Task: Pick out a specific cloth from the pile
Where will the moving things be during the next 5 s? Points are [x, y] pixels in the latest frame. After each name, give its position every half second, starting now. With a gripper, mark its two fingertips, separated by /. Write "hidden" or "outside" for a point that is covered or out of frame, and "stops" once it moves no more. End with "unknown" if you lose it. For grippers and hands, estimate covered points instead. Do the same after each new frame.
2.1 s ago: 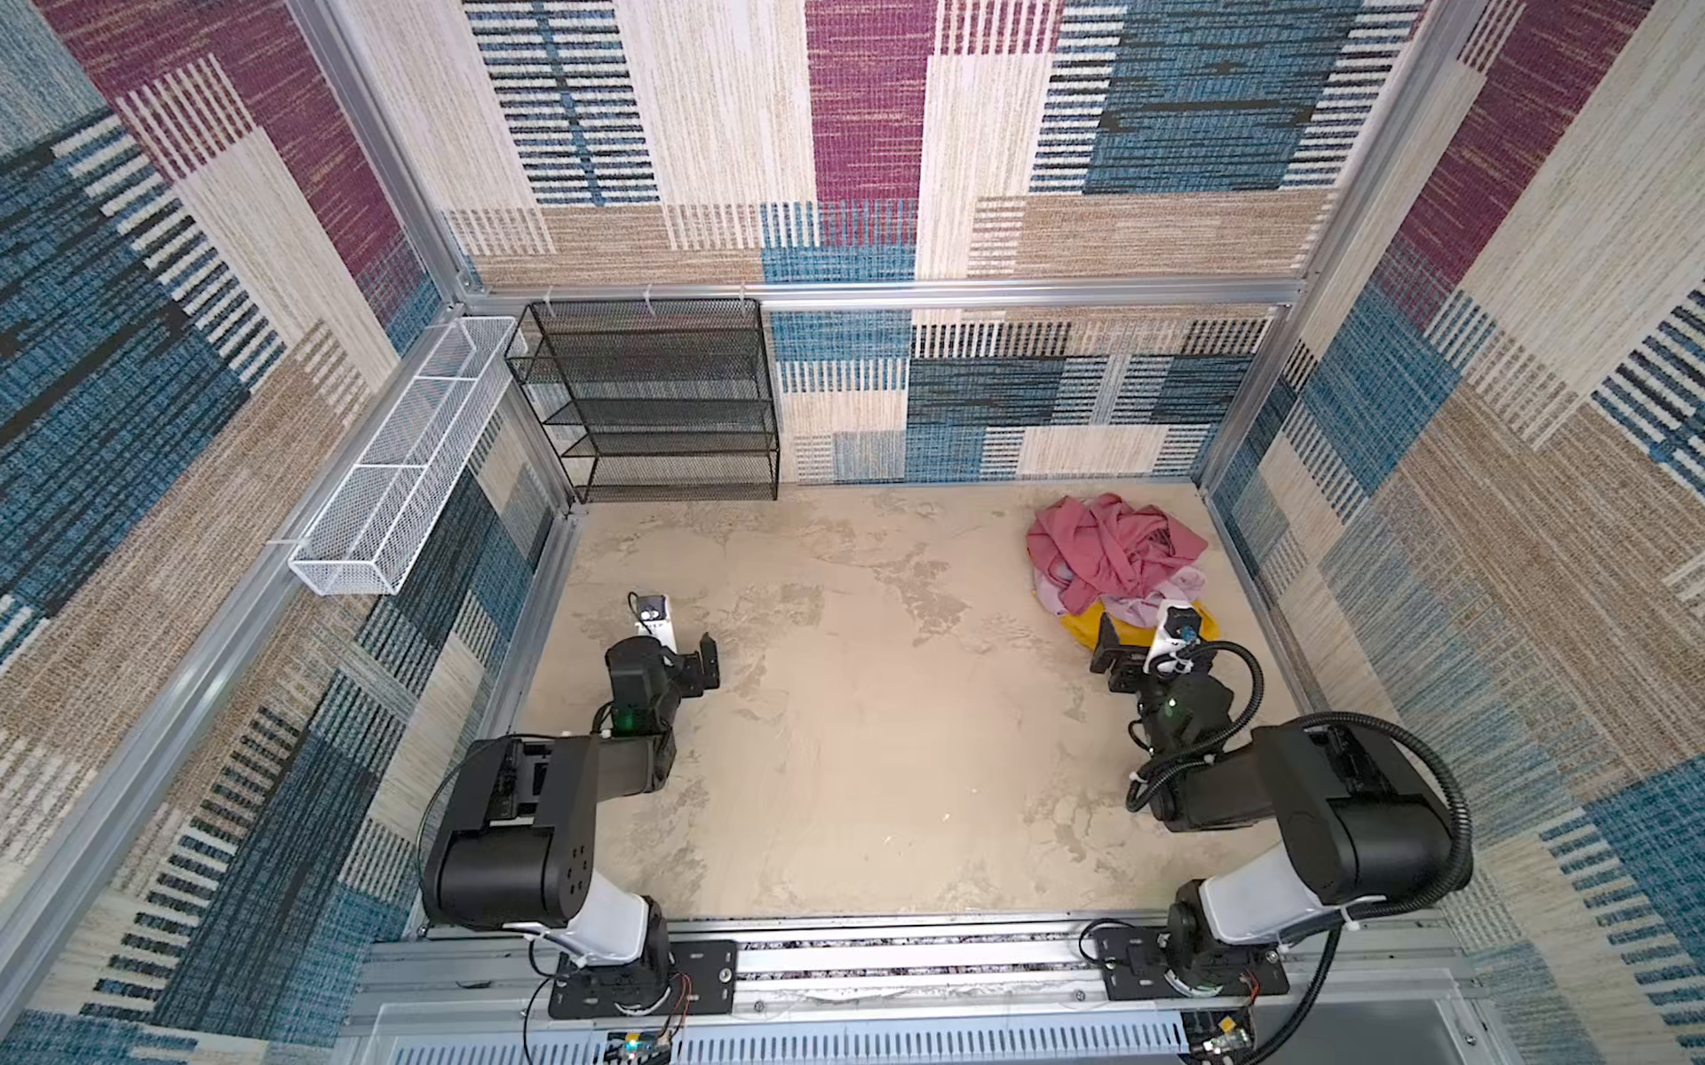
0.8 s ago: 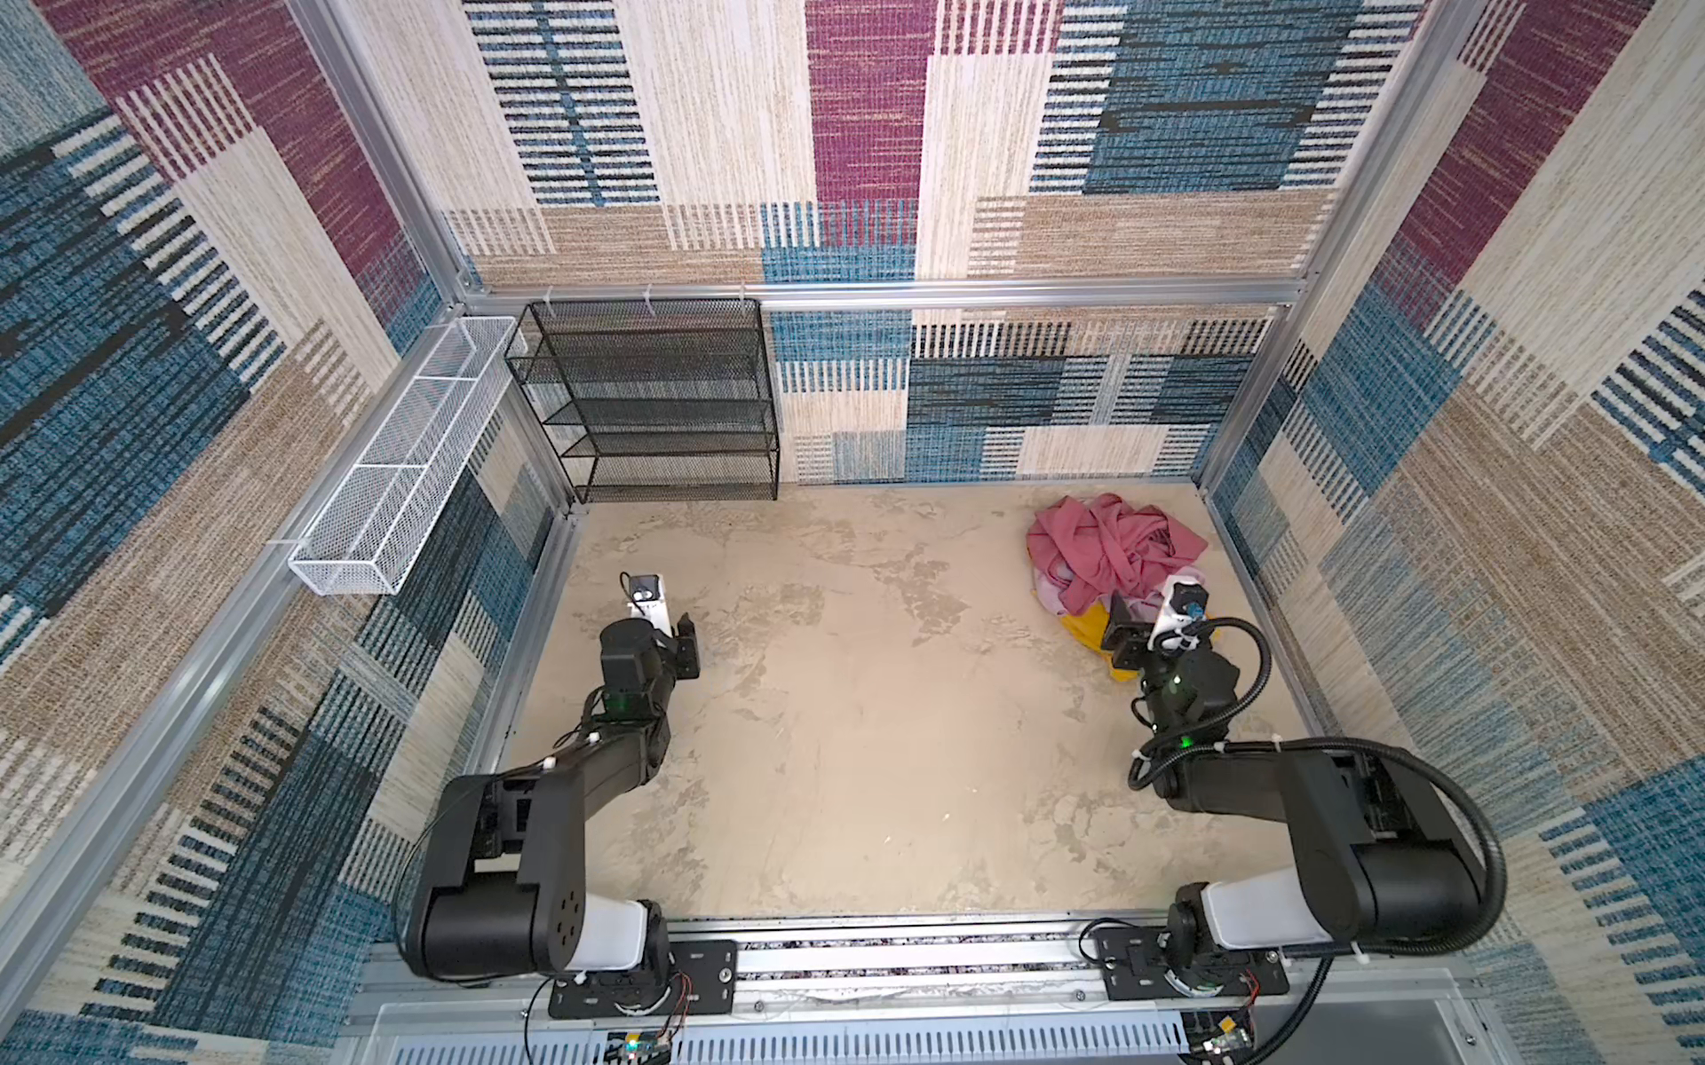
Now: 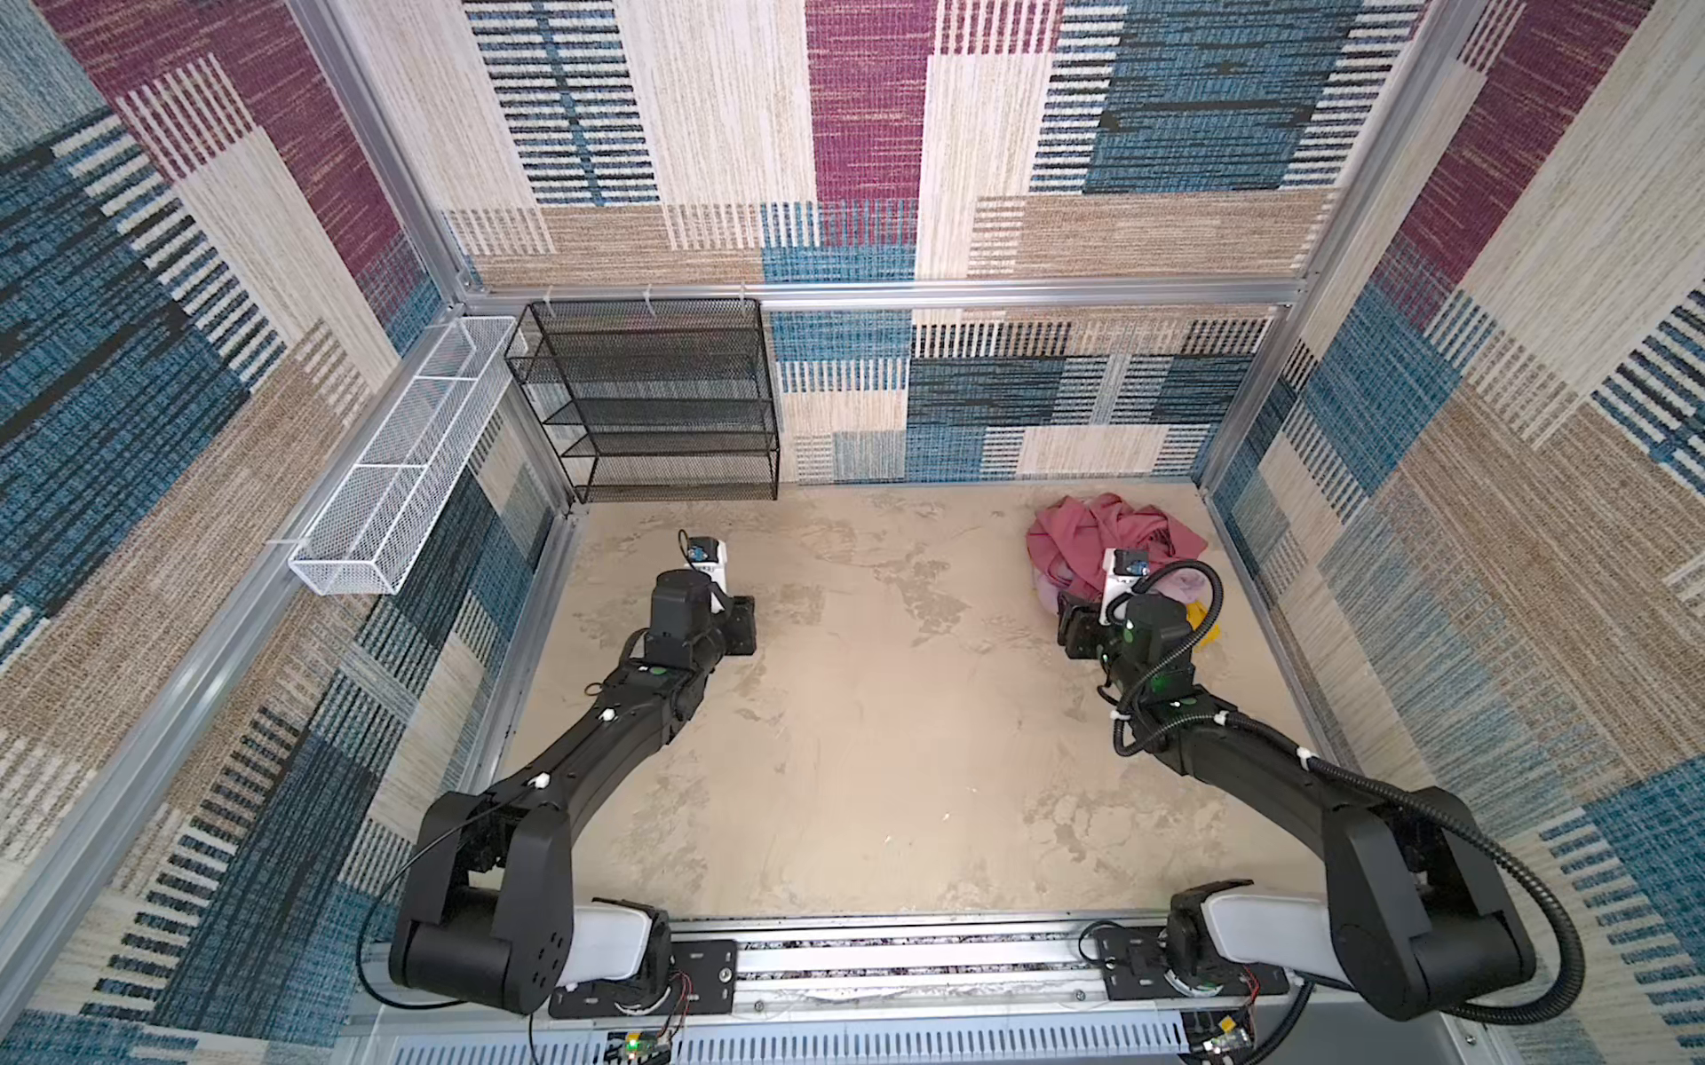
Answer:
dark rose cloth: [1111, 546] [1111, 546] [1111, 546] [1111, 546] [1111, 546] [1111, 546] [1113, 540] [1107, 529] [1087, 522] [1074, 509] [1052, 511]
right gripper: [1063, 596]/[1114, 599] [1045, 596]/[1090, 597] [1037, 598]/[1076, 597] [1039, 602]/[1070, 599] [1037, 604]/[1060, 602] [1042, 601]/[1050, 598] [1054, 586]/[1062, 583] [1085, 559]/[1093, 556] [1105, 529]/[1113, 527] [1130, 501]/[1138, 498] [1159, 466]/[1164, 461]

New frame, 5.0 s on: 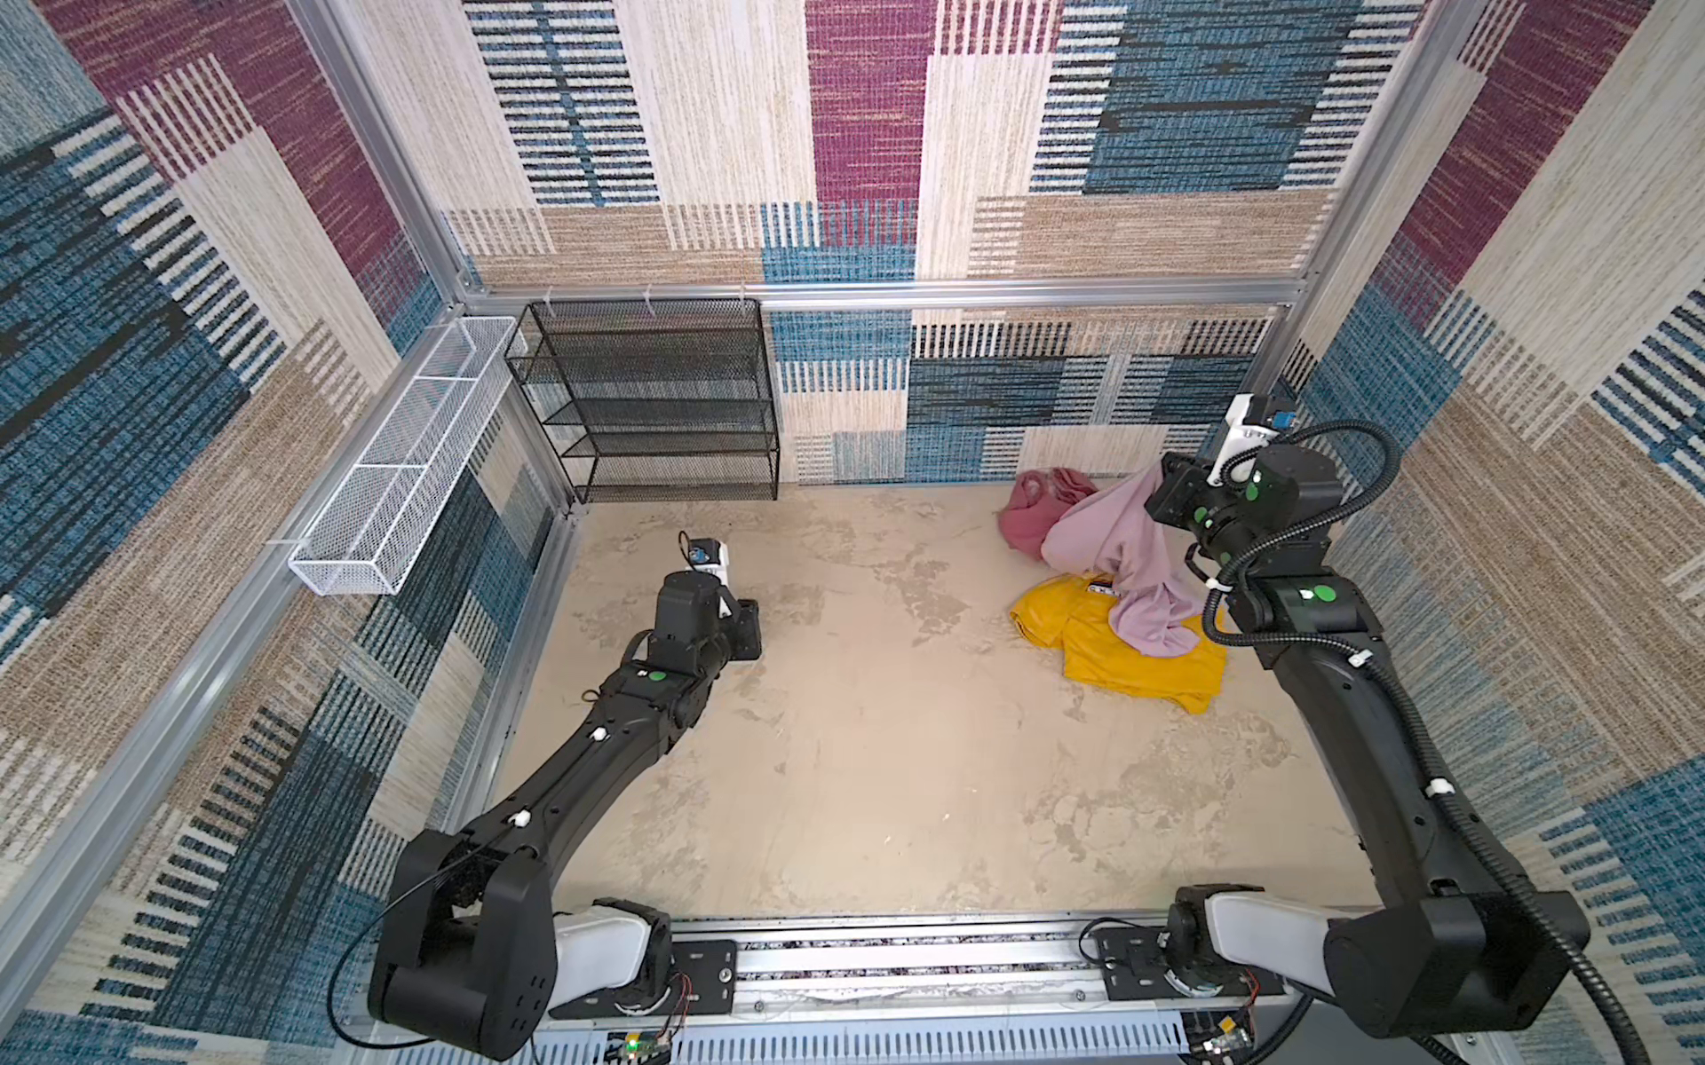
light pink cloth: [1127, 556] [1132, 542] [1132, 525] [1100, 511] [1018, 522] [892, 517] [817, 551] [781, 601] [758, 653] stops
left gripper: [733, 615]/[746, 615] [731, 600]/[744, 600] [727, 596]/[741, 596] [722, 596]/[735, 596] [706, 604]/[719, 604] [685, 618]/[698, 618] [670, 647]/[684, 647] [663, 667]/[677, 667] [659, 684]/[672, 684] [686, 683]/[700, 683] [725, 676]/[738, 676]
right gripper: [1159, 466]/[1164, 461] [1172, 413]/[1177, 407] [1177, 359]/[1183, 351] [1146, 335]/[1151, 327] [1052, 322]/[1059, 314] [911, 314]/[916, 306] [791, 372]/[797, 364] [728, 466]/[733, 459] [694, 572]/[697, 567] [743, 613]/[743, 604] [813, 615]/[813, 604]

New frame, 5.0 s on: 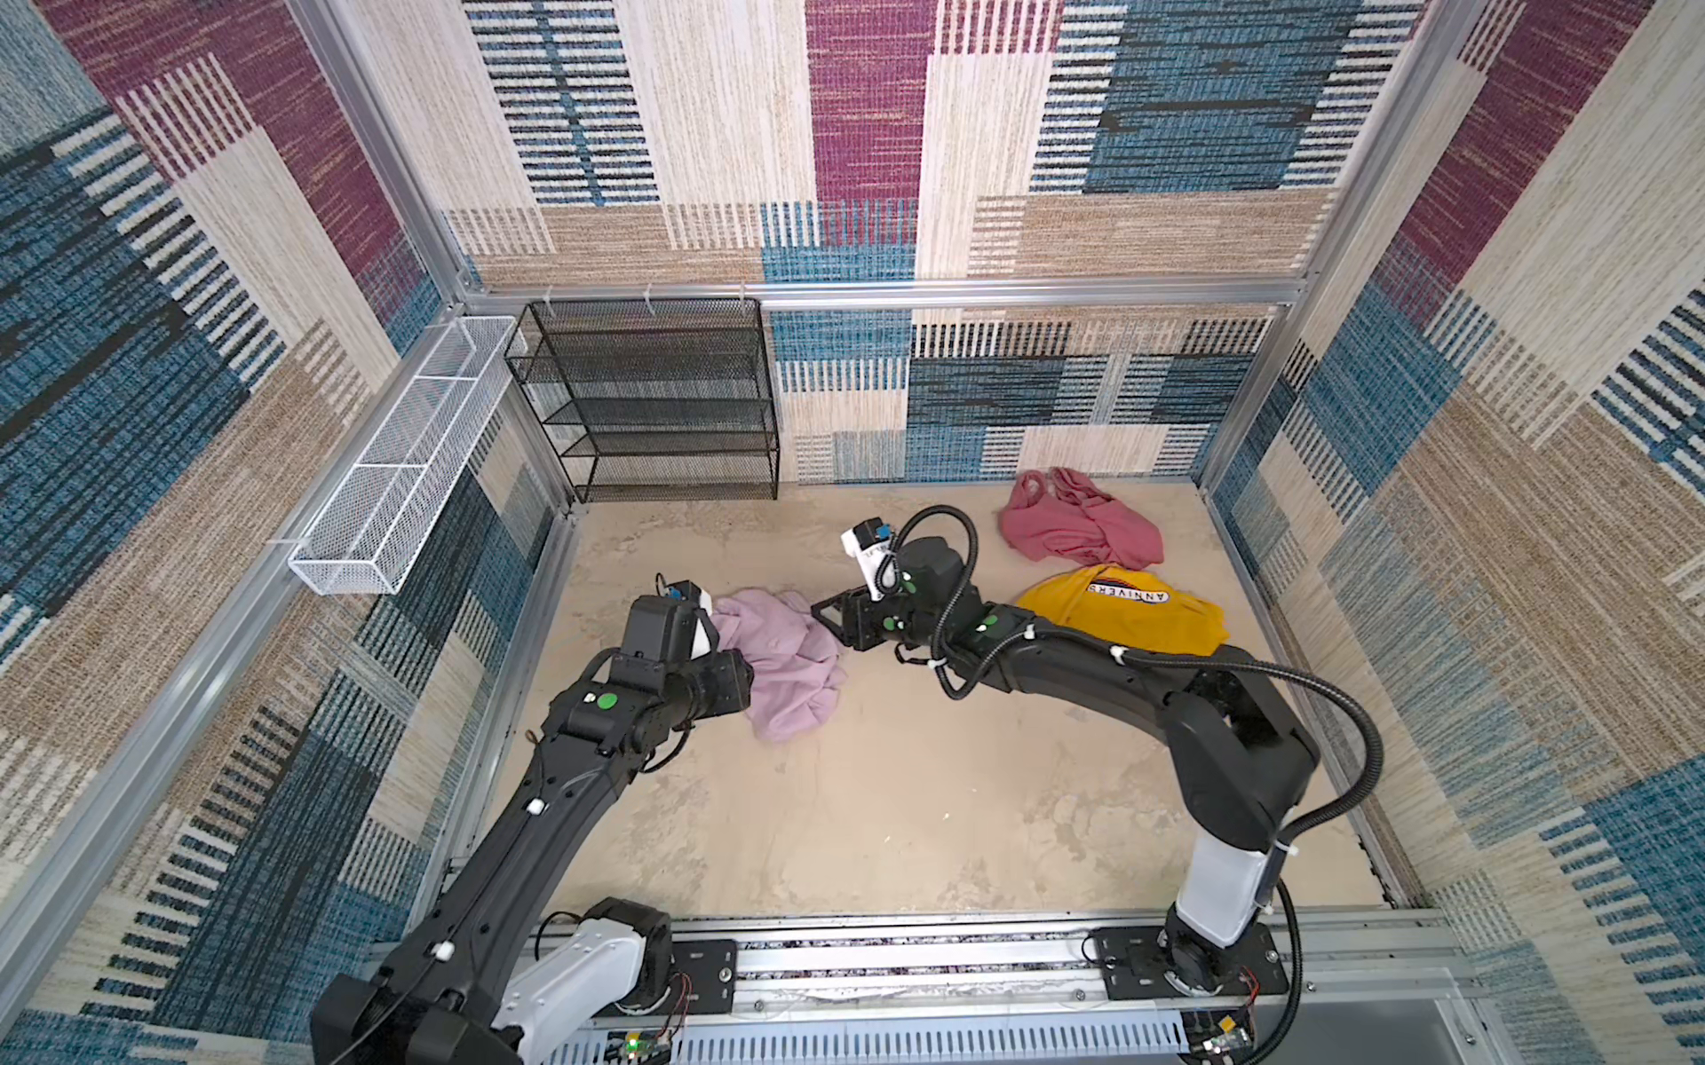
light pink cloth: [751, 660] [746, 658] [741, 655] [737, 652] [739, 649] [747, 648] [754, 648] [756, 648] [726, 641] [709, 647] [709, 650]
left gripper: [725, 676]/[738, 676] [794, 700]/[807, 700] [807, 698]/[828, 698] [807, 701]/[822, 701] [809, 694]/[819, 694] [812, 672]/[823, 672] [816, 650]/[826, 650] [786, 623]/[797, 623] [703, 608]/[713, 607] [670, 634]/[681, 631] [674, 650]/[687, 644]
right gripper: [813, 615]/[813, 604] [895, 618]/[895, 610] [924, 623]/[924, 615] [921, 618]/[921, 610] [922, 614]/[922, 606] [928, 611]/[928, 603] stops

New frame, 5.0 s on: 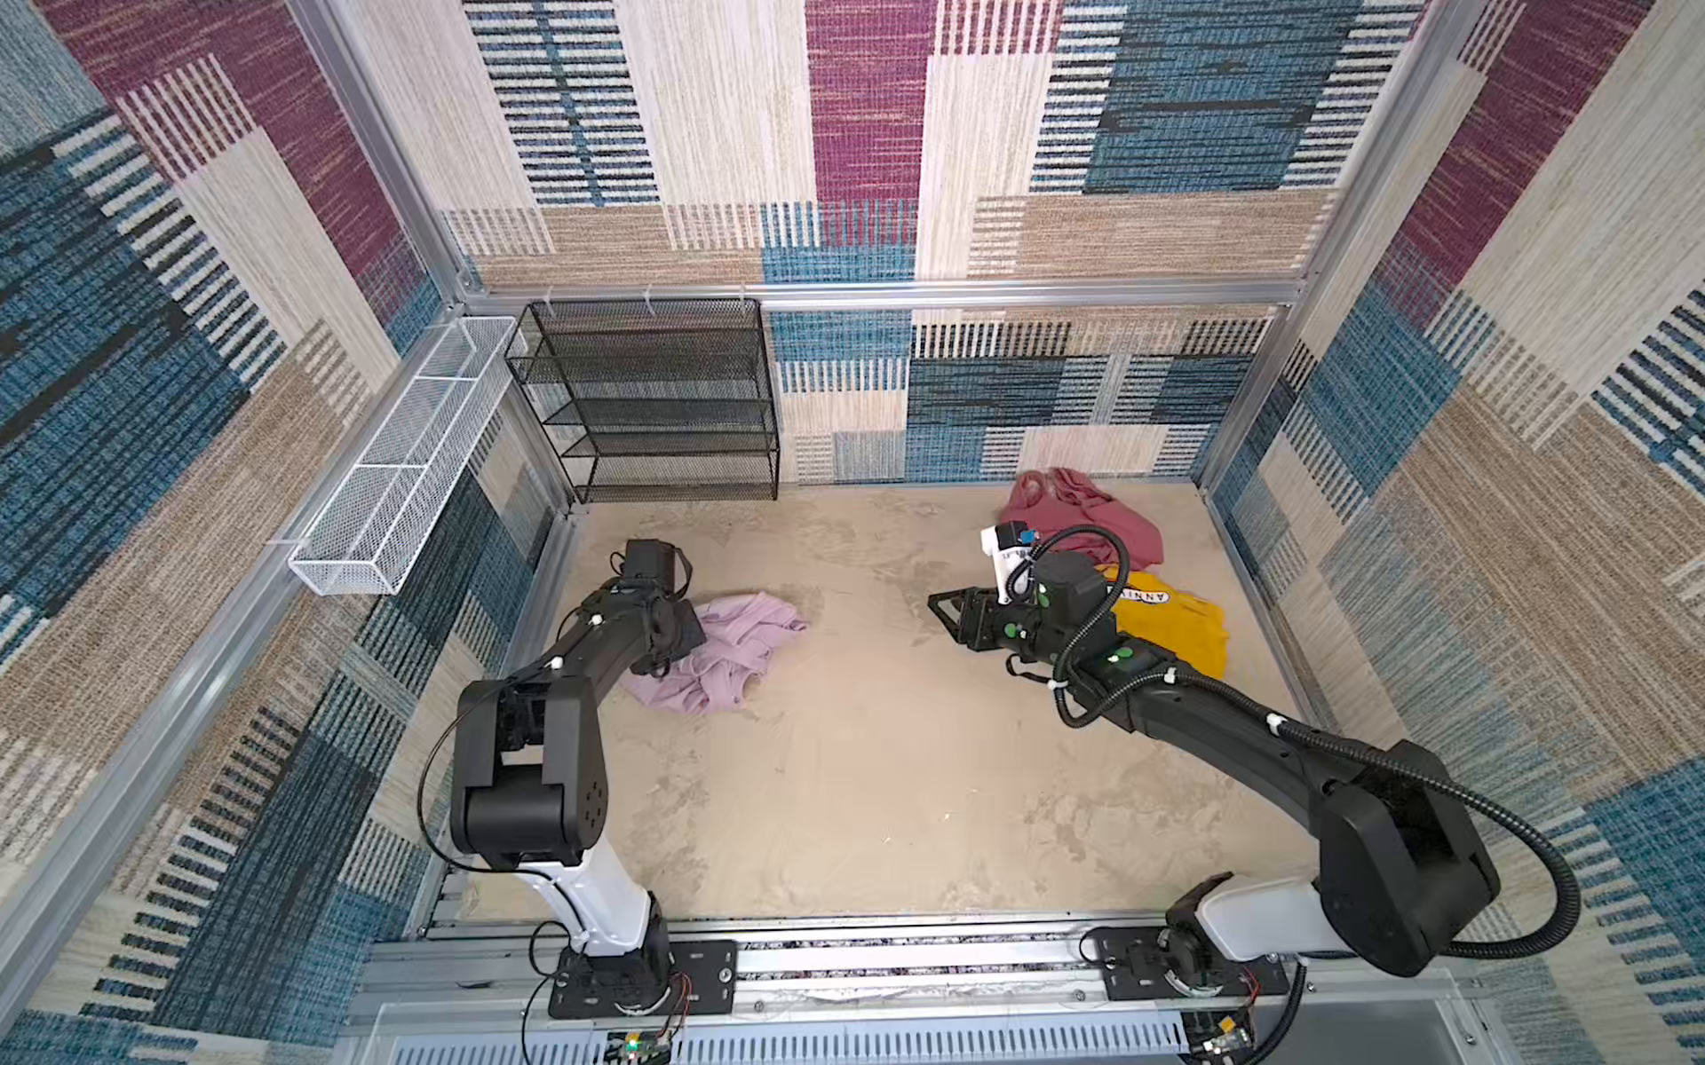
light pink cloth: [709, 650] [712, 650] [714, 650] [716, 650] [721, 650] [728, 648] [755, 645] [787, 642] stops
left gripper: [674, 650]/[687, 644] [672, 655]/[688, 647] [654, 672]/[670, 662] [635, 693]/[650, 681] [645, 681]/[657, 673] [666, 645]/[677, 639] [717, 632]/[728, 629] [774, 627]/[785, 626] [766, 618]/[778, 618] [724, 623]/[738, 623] [675, 642]/[692, 642]
right gripper: [927, 604]/[930, 594] [929, 600]/[932, 590] [929, 599]/[932, 591] [923, 600]/[926, 592] [920, 595]/[922, 587] [921, 596]/[922, 588] [924, 601]/[925, 592] [926, 606]/[929, 596] [961, 616]/[948, 581] [1020, 623]/[1007, 569] [1081, 639]/[1088, 587]

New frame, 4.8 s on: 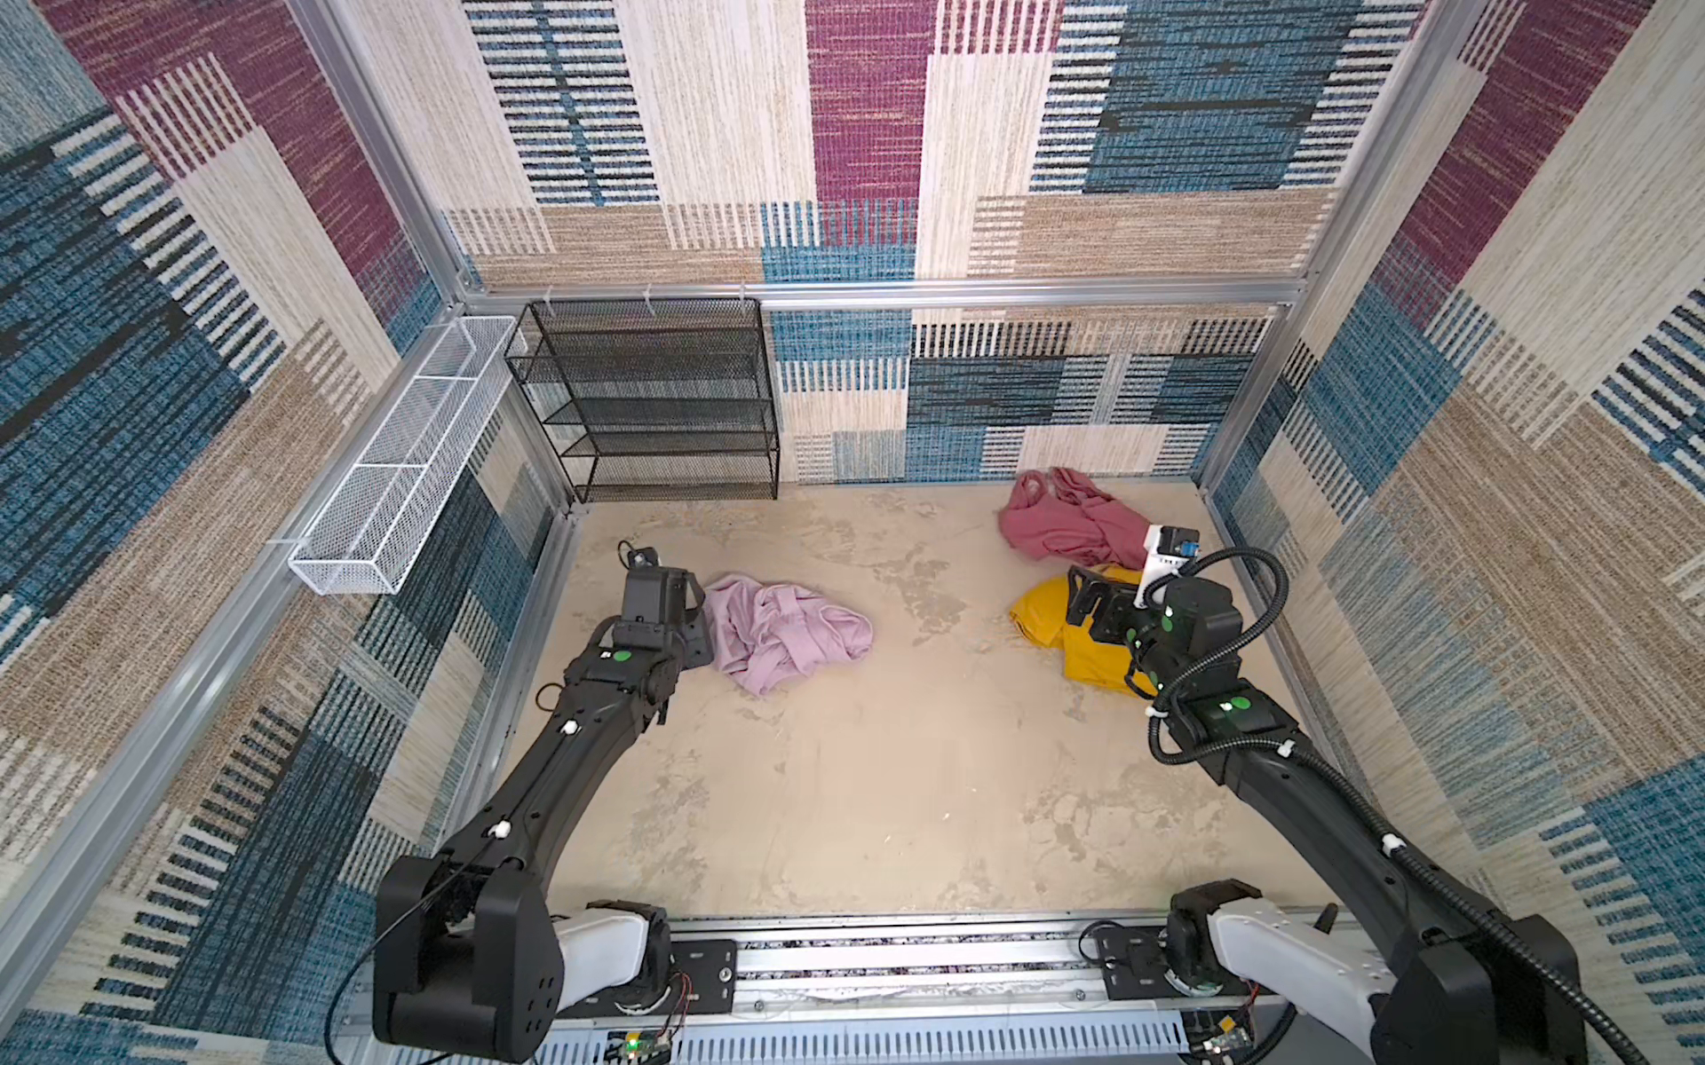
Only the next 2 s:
left gripper: [682, 639]/[698, 639] [666, 646]/[684, 646] [647, 647]/[682, 647] [639, 631]/[687, 628] [641, 631]/[701, 630]
right gripper: [1071, 623]/[1074, 567] [1097, 663]/[1109, 616] [1106, 618]/[1151, 628] stops

